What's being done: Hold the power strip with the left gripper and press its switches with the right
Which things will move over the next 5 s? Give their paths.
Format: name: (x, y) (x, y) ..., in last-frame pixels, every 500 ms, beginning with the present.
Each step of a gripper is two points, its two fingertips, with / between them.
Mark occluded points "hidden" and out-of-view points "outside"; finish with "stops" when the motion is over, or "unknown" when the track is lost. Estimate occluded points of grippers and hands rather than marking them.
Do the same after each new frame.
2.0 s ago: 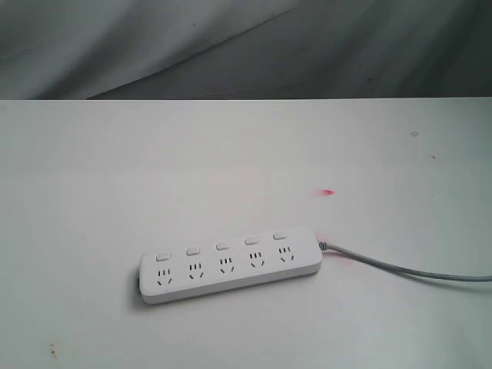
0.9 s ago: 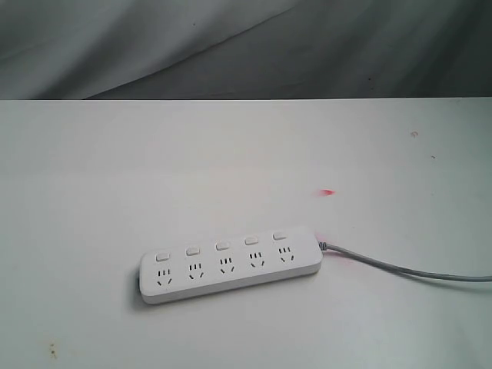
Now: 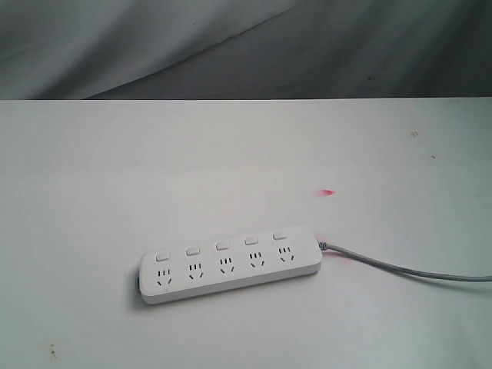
robot's left gripper: outside (14, 102)/(14, 102) (90, 175)/(90, 175) (99, 207)/(99, 207) (114, 182)/(129, 244) (139, 210)/(146, 279) (150, 221)/(159, 280) (152, 231)/(160, 285) (153, 236)/(159, 278) stops

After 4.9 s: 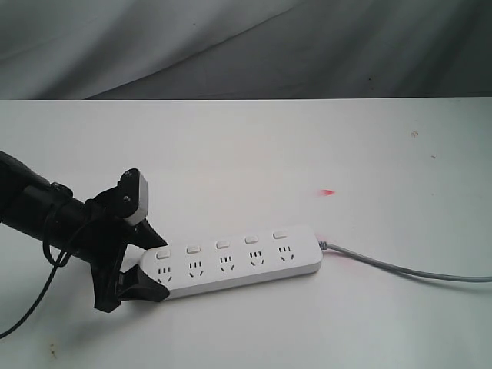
robot's right gripper: outside outside outside outside (333, 136)/(333, 136) (255, 176)/(257, 165) (232, 196)/(244, 164) (213, 207)/(219, 174) (182, 228)/(181, 194) (161, 246)/(160, 210) (154, 248)/(156, 212)

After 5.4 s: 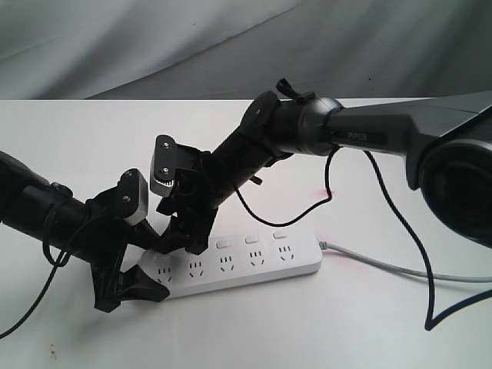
robot's right gripper: (157, 251)/(159, 215) (162, 254)/(164, 218) (156, 257)/(160, 221) (181, 234)/(180, 199) (189, 250)/(188, 217) (184, 244)/(185, 211) (186, 242)/(187, 209) (187, 243)/(187, 210) (187, 251)/(189, 219) (191, 248)/(193, 215) (187, 246)/(187, 212)

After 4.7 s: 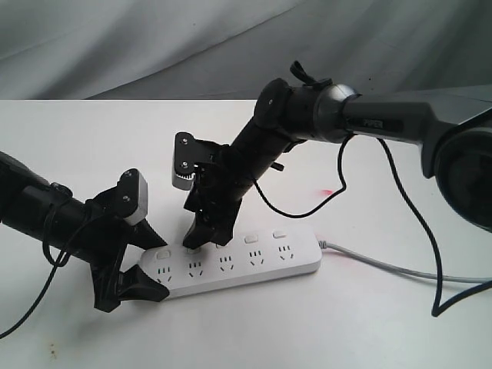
robot's right gripper: (191, 251)/(191, 217) (195, 227)/(194, 193) (213, 230)/(213, 197) (216, 237)/(215, 204) (214, 241)/(216, 209) (219, 244)/(220, 212) (218, 246)/(219, 214) (233, 217)/(233, 185) (251, 231)/(250, 199) (245, 234)/(246, 203) (247, 237)/(247, 206)

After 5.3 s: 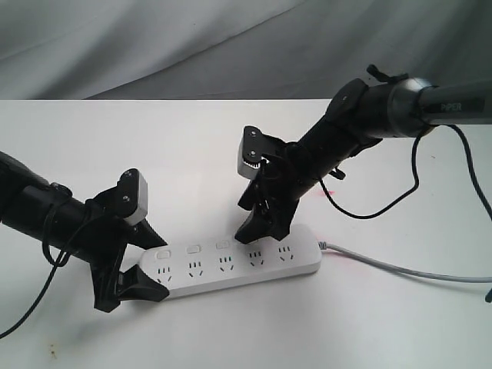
robot's right gripper: (241, 245)/(243, 214) (246, 243)/(249, 214) (250, 238)/(252, 208) (276, 206)/(275, 176) (277, 214)/(278, 182) (274, 226)/(275, 195) (264, 232)/(264, 200) (269, 230)/(269, 198) (276, 232)/(277, 200) (272, 230)/(274, 201) (298, 57)/(331, 33)

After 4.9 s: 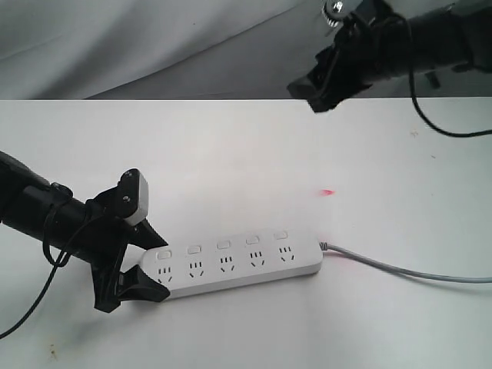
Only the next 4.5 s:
robot's right gripper: (292, 85)/(319, 58) outside outside outside outside outside outside outside stops

